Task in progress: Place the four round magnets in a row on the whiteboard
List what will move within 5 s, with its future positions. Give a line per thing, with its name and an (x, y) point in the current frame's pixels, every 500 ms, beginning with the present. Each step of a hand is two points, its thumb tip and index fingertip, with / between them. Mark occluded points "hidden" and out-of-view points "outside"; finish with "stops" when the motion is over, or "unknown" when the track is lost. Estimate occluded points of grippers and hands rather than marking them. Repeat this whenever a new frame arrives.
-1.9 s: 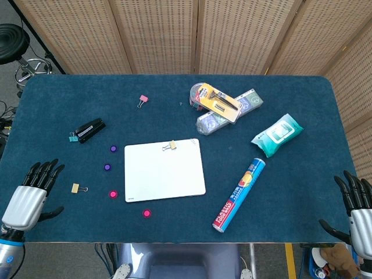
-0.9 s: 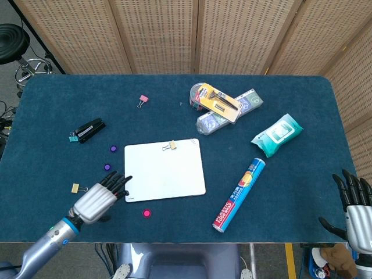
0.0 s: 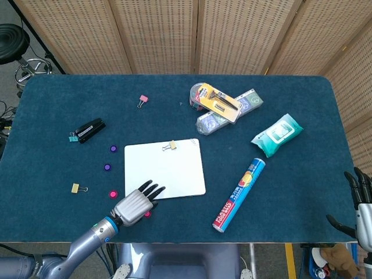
pink round magnet: (146, 213) (146, 213) (146, 213) (147, 210) (149, 202) (163, 184) (180, 187) (185, 188) stops
left robot hand: (144, 218)/(156, 205) (145, 218)/(156, 208) (146, 217)/(154, 209) (146, 214)/(154, 206) (147, 206)/(154, 198) (160, 189)/(168, 181) (177, 192)/(185, 185) (183, 191)/(193, 183) (176, 189)/(188, 178) (145, 186)/(157, 174) (116, 192)/(128, 178)
right robot hand: (327, 216)/(345, 172) (328, 216)/(347, 173) (329, 217)/(348, 173) (329, 217)/(348, 173) (329, 218)/(348, 174) (329, 218)/(347, 174) (330, 218)/(349, 174) (331, 218)/(350, 174) (330, 219)/(349, 175) (326, 220)/(343, 177) (322, 222)/(339, 178)

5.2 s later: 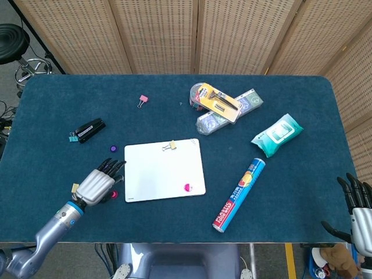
pink round magnet: (113, 194) (113, 194) (113, 194) (113, 194) (113, 194) (112, 195) (123, 191) (151, 188) (165, 189) (172, 187) (173, 189)
left robot hand: (110, 196)/(122, 180) (108, 198)/(118, 184) (106, 200)/(115, 187) (109, 199)/(116, 188) (110, 200)/(116, 189) (109, 199)/(116, 191) (119, 195)/(126, 187) (147, 192)/(154, 184) (162, 193)/(169, 185) (169, 191)/(176, 184) (170, 192)/(177, 185)

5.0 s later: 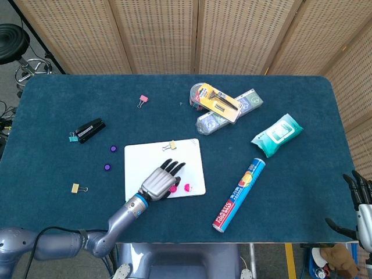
purple round magnet: (108, 167) (108, 167) (108, 167) (108, 167) (108, 167) (108, 167) (108, 167) (108, 167) (108, 167) (126, 170) (151, 186)
left robot hand: (170, 192)/(177, 185) (169, 193)/(176, 184) (165, 189)/(173, 177) (141, 176)/(149, 162) (102, 166)/(107, 151) (103, 169)/(106, 157) (105, 171)/(108, 161) (106, 172)/(109, 162) (106, 171)/(109, 162) (123, 175)/(128, 166) (149, 191)/(155, 182)

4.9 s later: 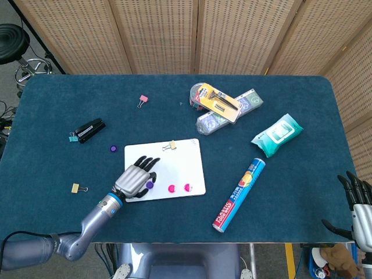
purple round magnet: (149, 185) (158, 191) stops
left robot hand: (147, 189)/(153, 181) (156, 196)/(162, 188) (155, 194)/(161, 186) (154, 194)/(160, 185) (153, 194)/(160, 184) (151, 191)/(158, 180) (129, 162)/(135, 148) (110, 148)/(116, 133) (109, 151)/(114, 139) (110, 153)/(114, 142) (111, 154)/(115, 144)

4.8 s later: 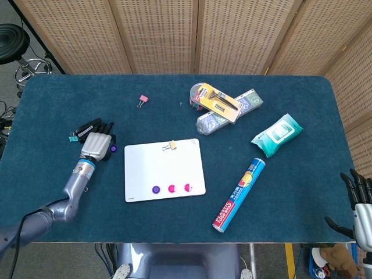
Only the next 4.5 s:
purple round magnet: (113, 149) (113, 149) (114, 149) (118, 152) (127, 167) (133, 187) (135, 189) stops
left robot hand: (110, 153)/(115, 144) (111, 154)/(115, 144) (111, 154)/(115, 145) (115, 157)/(119, 148) (124, 171)/(129, 163) (130, 191)/(137, 183) (131, 194)/(138, 185) (133, 194)/(139, 185) stops

